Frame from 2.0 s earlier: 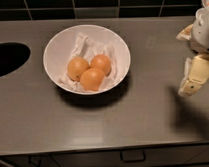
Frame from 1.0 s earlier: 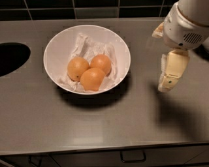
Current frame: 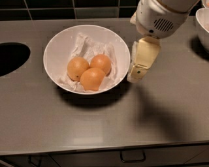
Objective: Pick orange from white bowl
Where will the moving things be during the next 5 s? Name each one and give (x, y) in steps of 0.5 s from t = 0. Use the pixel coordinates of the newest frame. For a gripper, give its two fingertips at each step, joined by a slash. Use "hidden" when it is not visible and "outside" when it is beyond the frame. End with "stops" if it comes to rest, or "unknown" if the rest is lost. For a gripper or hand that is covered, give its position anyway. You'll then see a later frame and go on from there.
robot gripper: (132, 80)/(132, 22) (126, 78)/(128, 18) (120, 76)/(125, 14) (108, 82)/(120, 21) (99, 92)/(114, 33) (97, 92)/(113, 34) (93, 90)/(112, 40) (89, 90)/(110, 45) (84, 89)/(106, 46) (83, 88)/(106, 48) (81, 87)/(106, 50)

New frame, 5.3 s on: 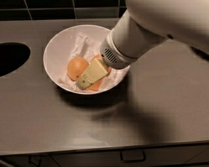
robot gripper: (80, 86)/(106, 52) (77, 85)/(105, 53) (76, 84)/(105, 55) (76, 84)/(105, 57) (79, 84)/(104, 63) (79, 84)/(104, 66) (80, 83)/(103, 69) (80, 84)/(102, 71) (81, 84)/(101, 72) (81, 85)/(100, 73) (80, 86)/(99, 73)

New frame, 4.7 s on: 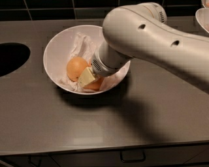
large orange: (92, 79) (92, 78) (91, 78) (91, 78) (91, 78) (91, 78) (92, 77) (92, 75) (94, 72) (95, 69) (97, 67)
robot gripper: (81, 85)/(100, 73) (80, 86)/(99, 73) (80, 87)/(98, 72) (80, 87)/(98, 72) (79, 87)/(98, 72) (80, 86)/(98, 72) (80, 85)/(99, 71) (78, 83)/(99, 68) (79, 80)/(99, 64) (80, 77)/(97, 60) (82, 75)/(95, 56)

